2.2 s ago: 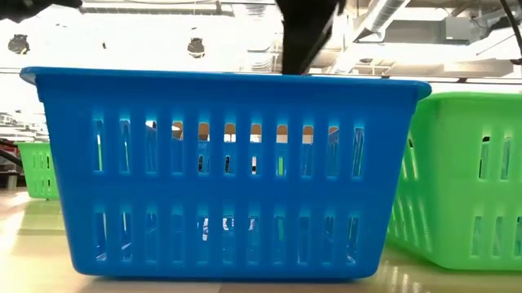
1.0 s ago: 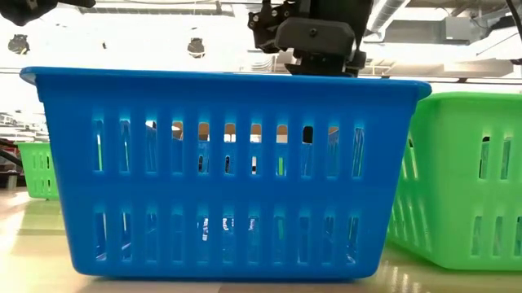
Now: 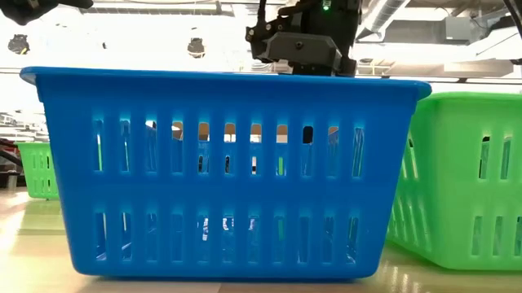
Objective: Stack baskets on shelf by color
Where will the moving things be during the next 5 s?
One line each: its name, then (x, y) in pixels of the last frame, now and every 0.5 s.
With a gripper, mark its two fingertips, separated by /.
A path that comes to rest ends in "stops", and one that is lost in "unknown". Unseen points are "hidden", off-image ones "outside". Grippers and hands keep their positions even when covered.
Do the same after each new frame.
green plastic basket: (298, 177) (298, 177) (294, 175) (278, 74) (287, 48) (285, 81) hidden hidden hidden hidden hidden
robot's left gripper: (90, 5)/outside (86, 6)/outside (80, 7)/outside (78, 3)/outside outside outside (89, 6)/outside (88, 9)/outside (86, 11)/outside (82, 8)/outside outside
robot's right gripper: (304, 144)/(312, 140) (309, 165)/(317, 159) (313, 162)/(314, 162) (278, 61)/(278, 61) (287, 20)/(287, 20) (279, 67)/(279, 67) (267, 95)/(268, 95) (265, 93)/(266, 92) (273, 37)/(279, 42) outside outside/(492, 13)

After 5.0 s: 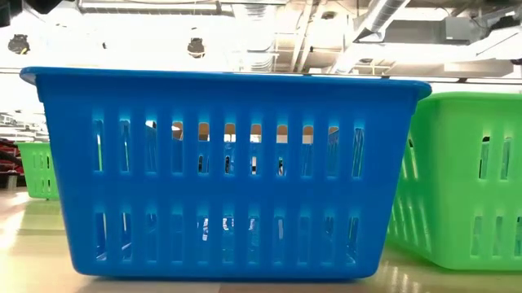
green plastic basket: (485, 181) (485, 181) (485, 181) (485, 181) (483, 180) (451, 151) (330, 27) (290, 39) (282, 70) (283, 83) (288, 86)
robot's left gripper: outside (69, 3)/outside (70, 3)/outside (68, 3)/outside (65, 3)/outside (65, 3)/outside (65, 16)/outside (65, 18)/outside (73, 17)/outside stops
robot's right gripper: outside/(492, 13) outside/(478, 48) outside/(473, 45) outside/(485, 104) outside/(486, 166) outside outside (279, 22)/(279, 22) (277, 65)/(278, 65) (277, 78)/(277, 78) (288, 81)/(289, 81)

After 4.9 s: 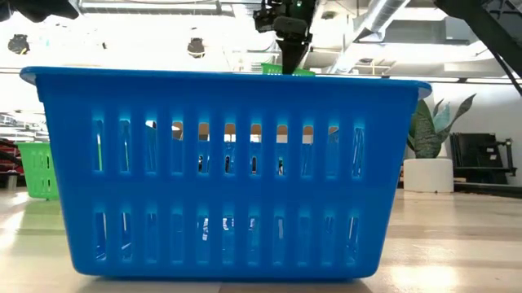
green plastic basket: (69, 171) (69, 171) (69, 171) (69, 171) (69, 171) (69, 171) (69, 171) (69, 171) (72, 170) (88, 166) (114, 142)
robot's left gripper: (75, 17)/outside (74, 17)/outside (75, 17)/outside (75, 20)/(60, 3) (75, 22)/(61, 6) (75, 23)/(61, 6) (67, 34)/(53, 20) (62, 40)/(49, 27) (62, 41)/(49, 27) (62, 41)/(49, 27) (58, 42)/(44, 28)
robot's right gripper: (287, 80)/(287, 80) (288, 80)/(289, 81) (305, 66)/(307, 66) (326, 96)/(328, 96) (299, 96)/(301, 96) (286, 97)/(288, 97) (260, 50)/(263, 56) (110, 77)/(126, 90) (68, 141)/(92, 142) (101, 154)/(108, 154) (127, 111)/(127, 111)

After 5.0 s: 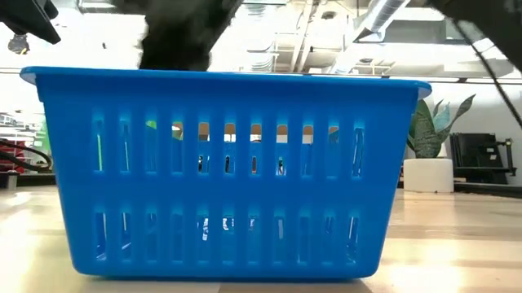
green plastic basket: (114, 142) (242, 2) (263, 59) (263, 65) (262, 72) (262, 76) (261, 77) (259, 77) hidden hidden hidden
robot's right gripper: (127, 111)/(127, 111) outside (263, 47)/(264, 47) (266, 55)/(266, 55) (267, 64)/(267, 64) (268, 66)/(268, 66) (267, 66)/(268, 67) (266, 66)/(268, 67) (264, 81)/(267, 82) (268, 30)/(272, 39) (520, 1)/(492, 25)

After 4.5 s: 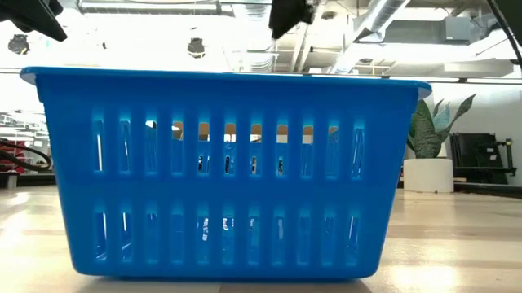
blue plastic basket: hidden hidden hidden hidden hidden (322, 8) (301, 49) (313, 59) (334, 60) (333, 83) hidden
robot's left gripper: (64, 39)/(50, 25) (65, 38)/(51, 26) (71, 30)/(57, 15) (67, 31)/(53, 16) (67, 32)/(52, 17) (67, 36)/(53, 22) (63, 37)/(48, 23) (59, 38)/(43, 24) (65, 38)/(50, 26) stops
robot's right gripper: (268, 30)/(272, 39) (520, 1)/(492, 25) outside outside outside outside (291, 44)/(291, 44) (300, 51)/(300, 52) (331, 57)/(331, 57) (327, 90)/(327, 90) (324, 99)/(324, 99)

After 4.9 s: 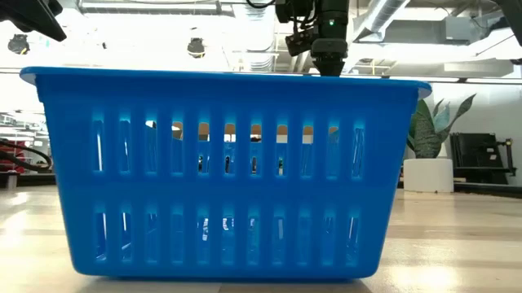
blue plastic basket: hidden hidden hidden hidden hidden hidden hidden (332, 53) (329, 59) (323, 68) (322, 77)
robot's right gripper: (326, 100)/(326, 100) (322, 66)/(325, 71) outside/(466, 10) outside outside outside outside (330, 27)/(330, 27) (330, 58)/(330, 58) (321, 59)/(321, 59) (320, 69)/(320, 69)

